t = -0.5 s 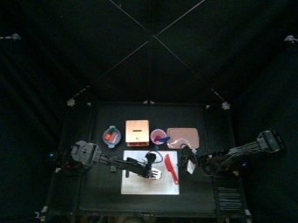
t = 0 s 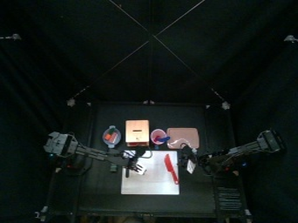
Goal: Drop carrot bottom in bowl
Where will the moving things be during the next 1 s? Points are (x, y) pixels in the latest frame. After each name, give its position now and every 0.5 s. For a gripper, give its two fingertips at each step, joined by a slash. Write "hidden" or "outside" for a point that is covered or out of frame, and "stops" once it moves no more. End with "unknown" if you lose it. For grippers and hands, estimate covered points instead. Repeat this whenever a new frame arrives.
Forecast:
robot's left gripper: (136, 165)/(143, 170) (118, 150)/(125, 155) (111, 138)/(117, 142)

